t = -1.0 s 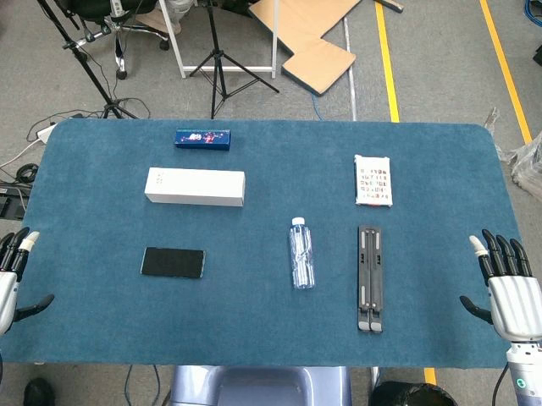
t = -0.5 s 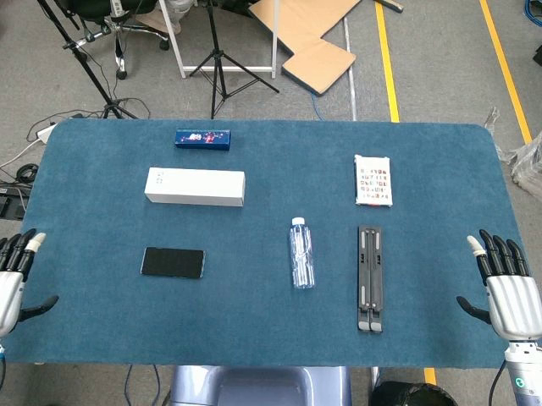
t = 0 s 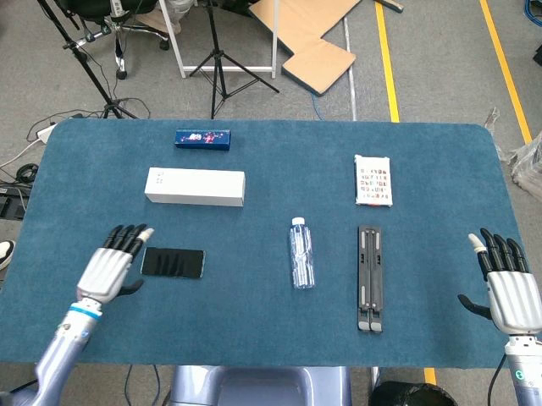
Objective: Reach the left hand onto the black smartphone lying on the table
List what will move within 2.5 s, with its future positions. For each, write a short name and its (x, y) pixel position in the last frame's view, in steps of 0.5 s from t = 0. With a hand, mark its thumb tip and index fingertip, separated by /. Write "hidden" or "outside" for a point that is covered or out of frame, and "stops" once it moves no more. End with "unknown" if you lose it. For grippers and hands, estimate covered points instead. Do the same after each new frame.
left robot hand: (141, 282)/(152, 230) (167, 281)/(180, 234) (172, 277)/(184, 234) (170, 275)/(184, 247) (171, 275)/(185, 254) (169, 263)/(184, 244)

